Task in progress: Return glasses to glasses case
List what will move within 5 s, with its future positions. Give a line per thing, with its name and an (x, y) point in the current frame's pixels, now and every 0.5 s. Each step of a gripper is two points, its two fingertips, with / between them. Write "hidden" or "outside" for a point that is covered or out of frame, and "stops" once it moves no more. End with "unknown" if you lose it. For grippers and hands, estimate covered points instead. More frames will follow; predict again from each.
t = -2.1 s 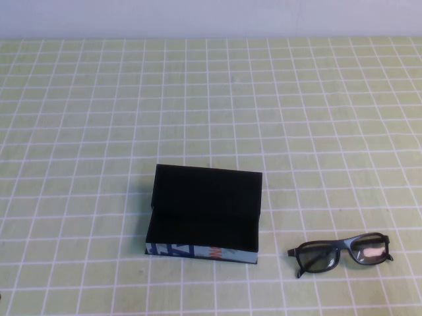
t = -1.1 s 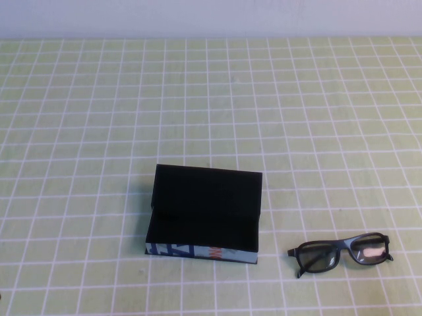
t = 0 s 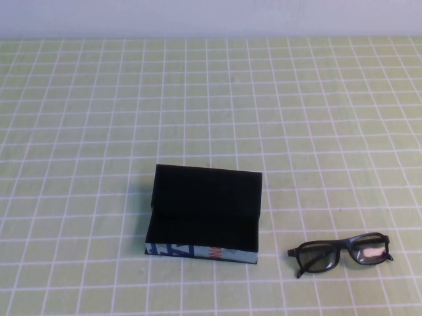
black-framed glasses: (341, 253) (341, 253) (341, 253) (341, 253) (341, 253) (341, 253) (342, 259) (341, 251) (316, 212) (230, 185) (206, 216)
robot's left gripper: outside outside outside outside (1, 241)/(1, 241) (4, 246)/(4, 246) (6, 253)/(6, 253) (7, 254)/(7, 254) (7, 255)/(7, 255) (7, 255)/(7, 255) (9, 260)/(9, 260)
robot's right gripper: outside outside outside (379, 206)/(379, 206) (336, 247)/(339, 222) (331, 262)/(334, 233) (335, 250)/(335, 248) (336, 251)/(336, 249) (322, 202)/(322, 201) (225, 181)/(225, 180) (199, 215)/(199, 214)

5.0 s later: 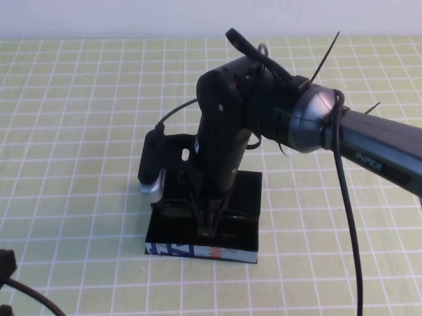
black-framed glasses: (206, 216) (205, 230) (205, 230) (205, 230) hidden hidden hidden hidden hidden hidden hidden
black glasses case with printed side: (204, 214) (204, 214) (204, 214) (204, 214) (204, 222) (204, 230) stops
robot's left gripper: (9, 260)/(9, 260) (12, 261)/(12, 261) (109, 246)/(110, 246) (181, 263)/(181, 263) (186, 261)/(186, 261) (187, 260)/(187, 260) (190, 295)/(190, 295) (8, 244)/(8, 244) outside (6, 277)/(6, 277) (6, 276)/(6, 276)
robot's right gripper: (199, 215)/(199, 214) (201, 204)/(202, 194) (220, 127)/(220, 127) (243, 126)/(243, 126) (224, 165)/(224, 165) (193, 194)/(193, 194) (205, 229)/(205, 229) (241, 160)/(241, 160) (409, 64)/(409, 64) outside outside

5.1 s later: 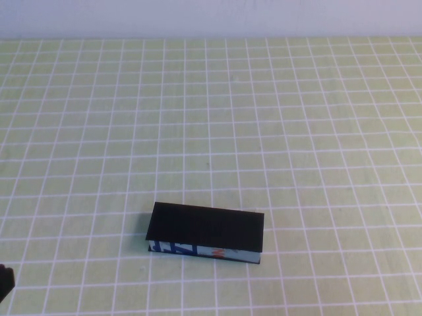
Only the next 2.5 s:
robot's left gripper: (6, 276)/(6, 276) (7, 266)/(7, 266) outside (1, 296)/(1, 296) stops

